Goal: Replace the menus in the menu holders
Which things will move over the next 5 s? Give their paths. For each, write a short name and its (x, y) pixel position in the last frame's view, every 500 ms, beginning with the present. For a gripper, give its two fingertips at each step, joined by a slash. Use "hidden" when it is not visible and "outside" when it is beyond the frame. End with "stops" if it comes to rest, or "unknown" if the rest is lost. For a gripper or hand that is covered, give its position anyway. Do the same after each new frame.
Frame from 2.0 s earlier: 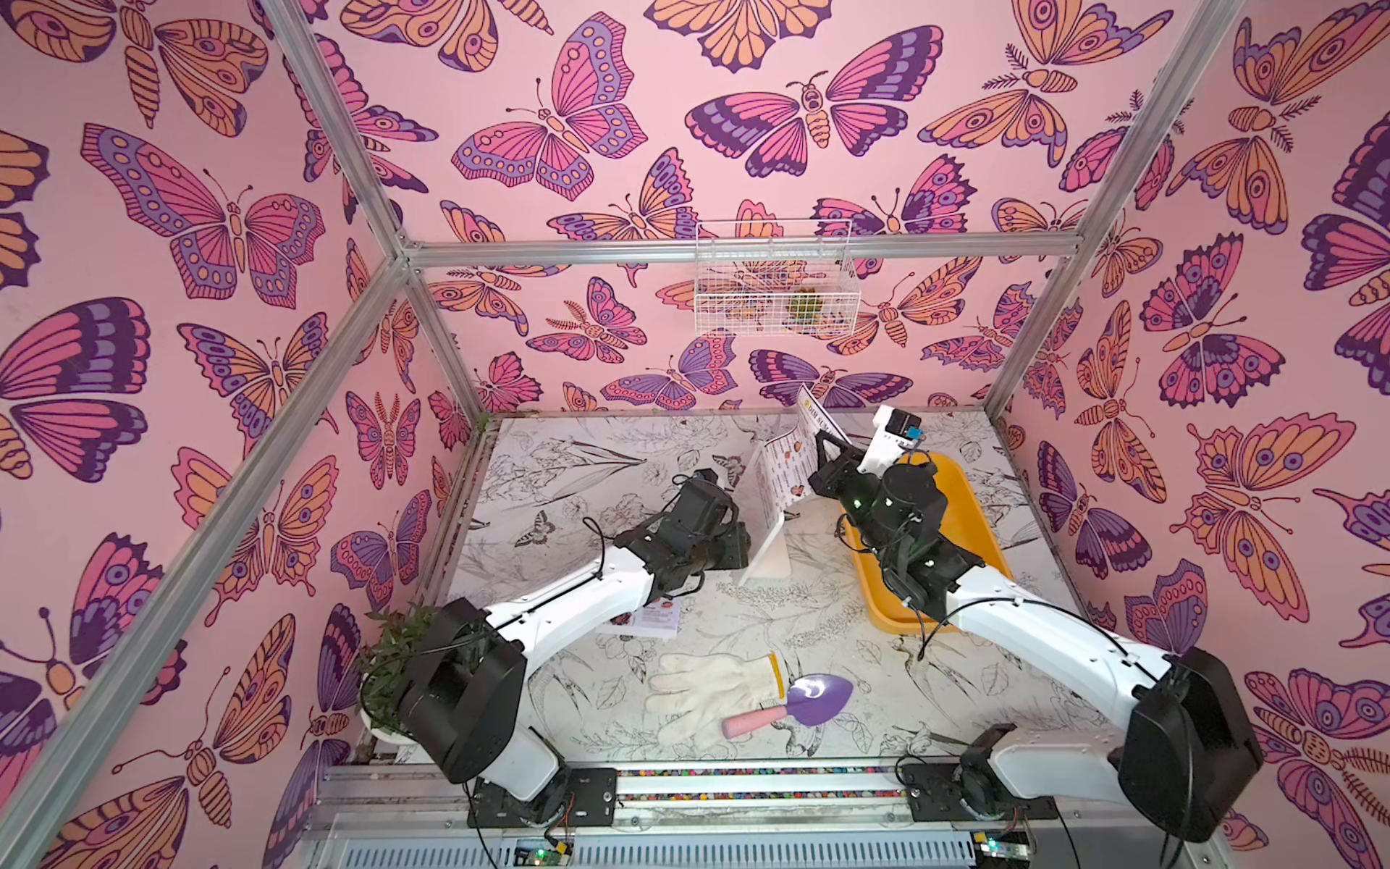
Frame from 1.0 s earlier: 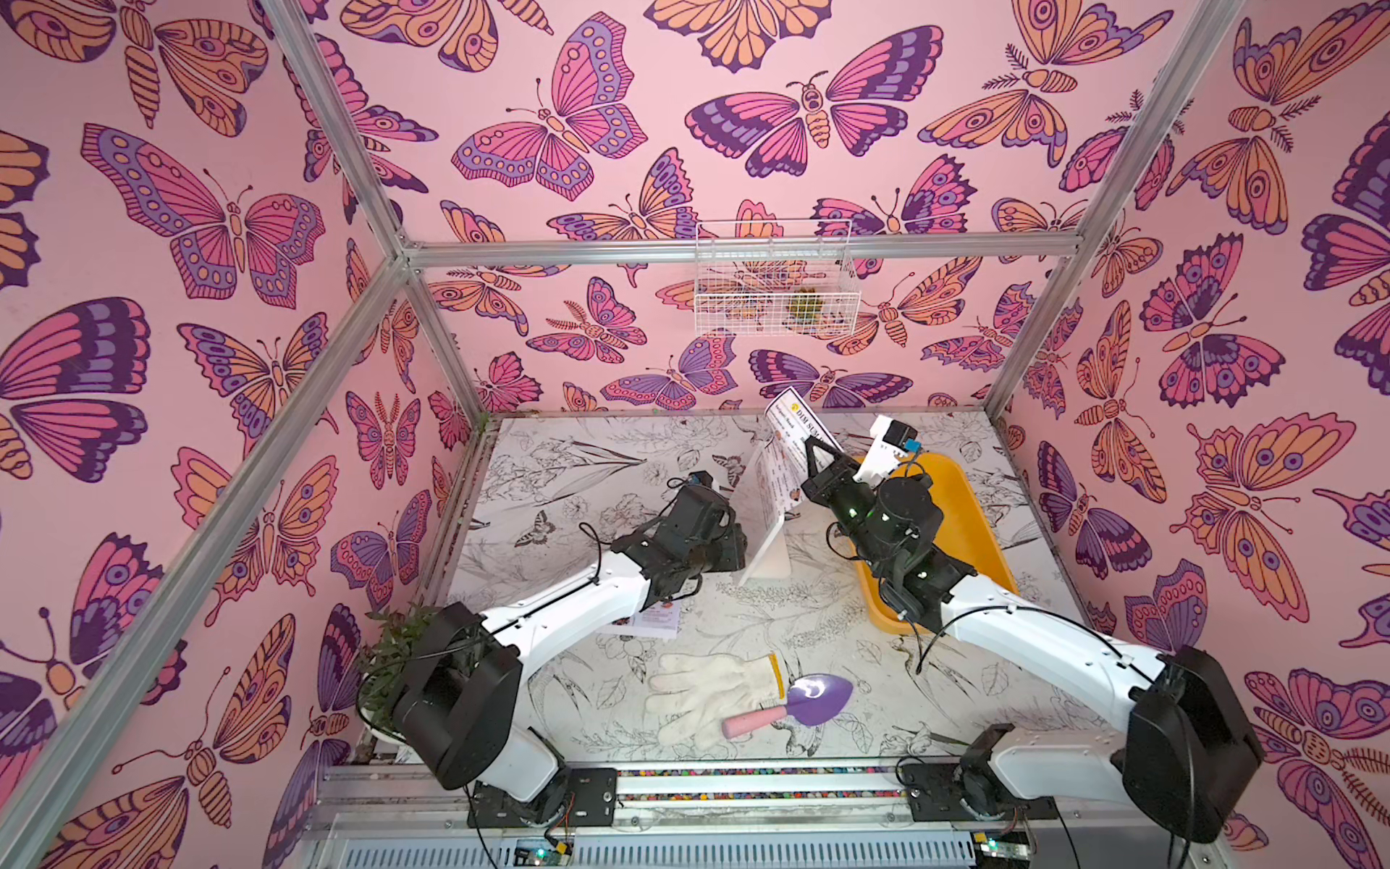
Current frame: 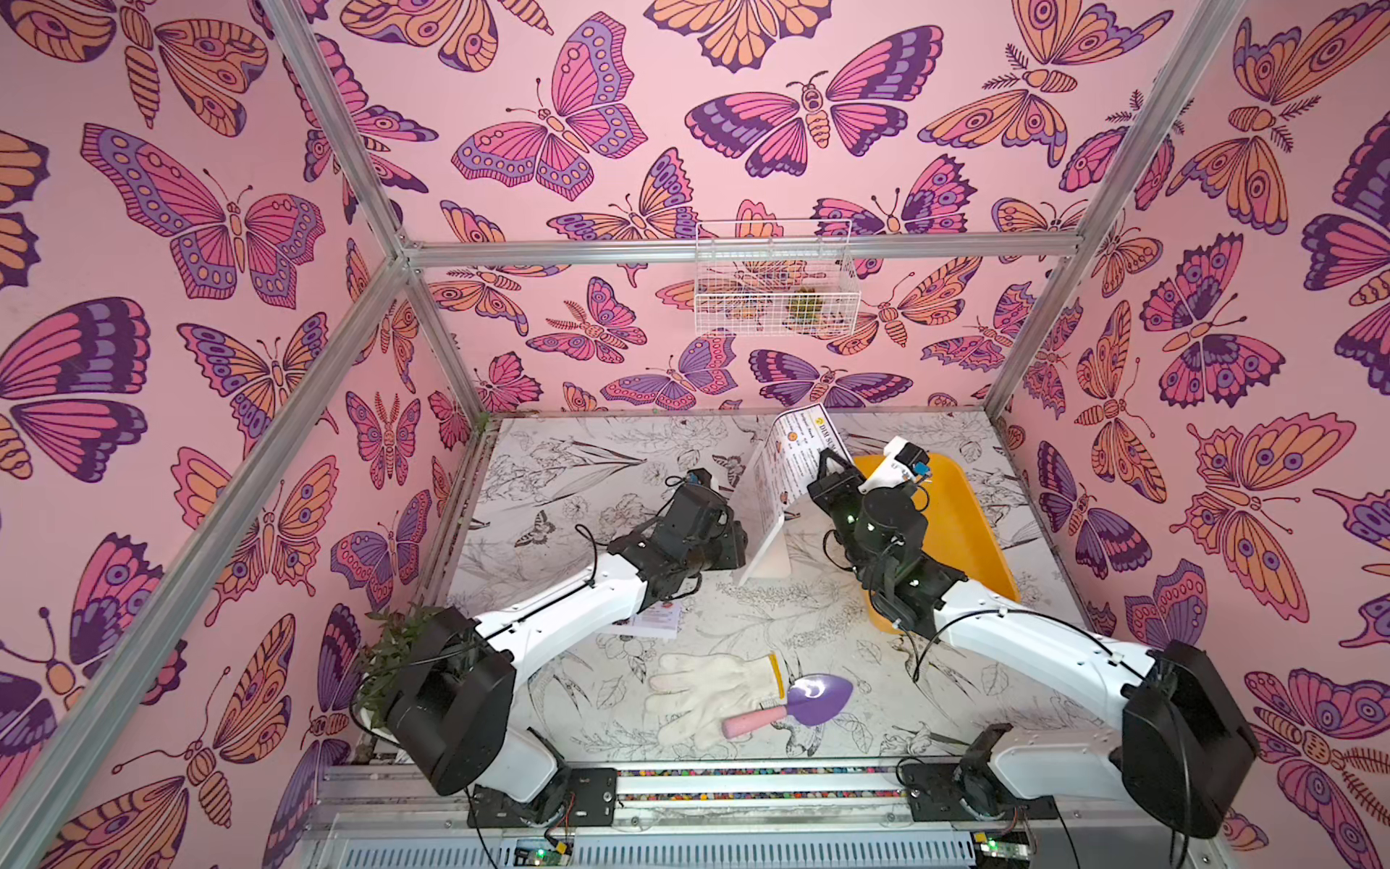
white printed menu sheet: (799, 454) (793, 466) (784, 480) (778, 482) (776, 480) (772, 480) (768, 488) (763, 496) (762, 498) stops
robot's right gripper: (824, 449)/(825, 450) (816, 455)/(817, 457) (784, 475)/(788, 477) (777, 458)/(794, 467) (793, 454)/(807, 461) (789, 452)/(790, 452) (774, 465)/(774, 465) (776, 463)/(786, 468) (782, 471)/(783, 471) (777, 476)/(777, 476) (773, 479)/(778, 481)

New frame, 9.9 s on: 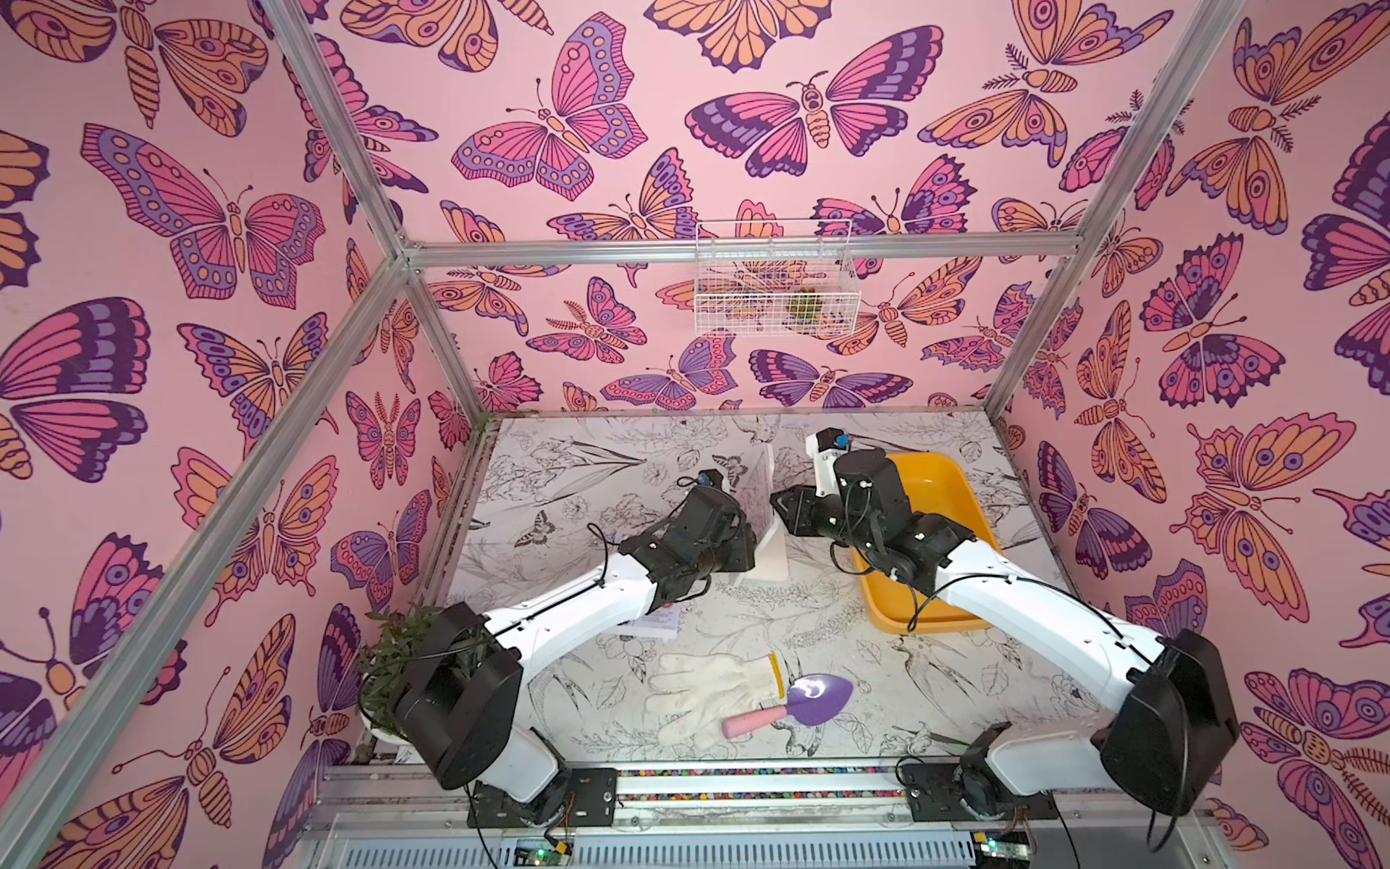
clear acrylic menu holder: (764, 517) (764, 517) (764, 517) (764, 517) (764, 517) (764, 517) (756, 517) (766, 509) (778, 497) stops
robot's left gripper: (725, 540)/(755, 539) (725, 539)/(755, 538) (726, 538)/(755, 537) (726, 538)/(755, 537) (726, 538)/(755, 537) (727, 540)/(760, 540) (669, 511)/(705, 506) (665, 518)/(700, 512) (666, 519)/(700, 514) (633, 497)/(688, 492) (530, 558)/(582, 557)
robot's right gripper: (771, 497)/(780, 498) (774, 502)/(779, 503) (774, 503)/(780, 504) (775, 503)/(782, 504) (774, 505)/(780, 506) (781, 500)/(806, 502) (762, 549)/(798, 547) (785, 518)/(818, 521) (802, 494)/(830, 499) (866, 478)/(914, 490) (927, 529)/(980, 543)

